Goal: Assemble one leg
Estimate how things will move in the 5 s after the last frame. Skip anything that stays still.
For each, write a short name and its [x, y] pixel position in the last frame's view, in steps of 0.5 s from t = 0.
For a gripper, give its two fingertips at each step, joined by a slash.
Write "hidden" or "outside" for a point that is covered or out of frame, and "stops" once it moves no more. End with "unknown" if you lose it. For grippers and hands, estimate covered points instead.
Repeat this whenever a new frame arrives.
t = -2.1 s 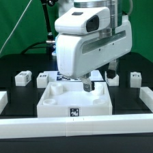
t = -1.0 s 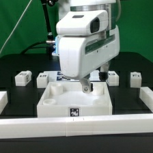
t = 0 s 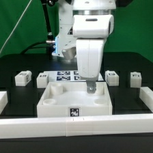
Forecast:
white square tabletop: [75, 100] [75, 100] [75, 100] [75, 100] [75, 100] [75, 100] [75, 102] [78, 102] [84, 104] [102, 105] [115, 105]
gripper: [91, 91]/[94, 82] [90, 91]/[90, 81] [89, 87]/[89, 78] [88, 91]/[88, 82] [88, 92]/[88, 83] [88, 89]/[88, 86] [88, 88]/[88, 87] [87, 88]/[87, 87] [88, 89]/[88, 88] [104, 90]/[103, 89] [118, 91]/[117, 90]

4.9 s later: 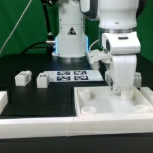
white square tabletop: [114, 105] [118, 105] stops
gripper: [115, 91]/[115, 90] [120, 91]/[119, 90] [121, 95]/[117, 86] [122, 93]/[117, 83] [119, 76]/[118, 68] [116, 77]/[123, 70] [122, 74]/[142, 70] [124, 74]/[147, 72] [127, 73]/[151, 73] [125, 74]/[149, 73] [124, 74]/[147, 74]

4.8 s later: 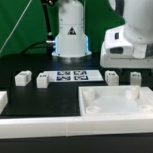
white table leg with tags: [136, 80] [136, 80] [136, 80] [136, 80] [136, 77] [138, 69] [140, 56] [137, 62] [132, 61] [126, 63] [130, 67]
gripper: [125, 74]/[148, 74] [127, 80]/[149, 80] [126, 82]/[149, 82] [129, 82]/[143, 83] [131, 82]/[141, 83] [134, 64]/[145, 64] [138, 57]/[149, 57] [132, 61]/[144, 60] [130, 54]/[142, 52] [119, 54]/[132, 52] [123, 55]/[135, 54]

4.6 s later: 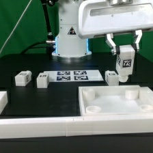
white table leg with tags: [125, 63] [131, 68] [136, 73] [142, 78] [147, 84] [150, 89] [149, 94] stops
gripper: [119, 54]/[132, 52] [126, 56]/[139, 55] [130, 61]/[143, 60] [137, 64]/[150, 62] [139, 72]/[152, 70] [143, 76]/outside [143, 82]/outside [136, 84]/outside [134, 85]/outside [132, 77]/outside [132, 83]/outside

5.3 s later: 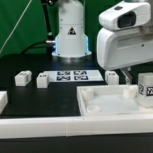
gripper: [134, 83]/outside [142, 82]/outside [142, 81]/outside [144, 81]/outside [145, 80]/outside [135, 81]/outside [135, 85]/outside [139, 86]/outside [145, 85]/outside [141, 84]/outside [142, 83]/outside

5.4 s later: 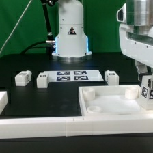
gripper: [145, 82]/[152, 86] [141, 80]/outside [138, 82]/outside [136, 84]/outside [143, 84]/outside [143, 84]/outside [143, 83]/outside [148, 82]/outside [149, 80]/outside [143, 80]/outside [140, 80]/outside

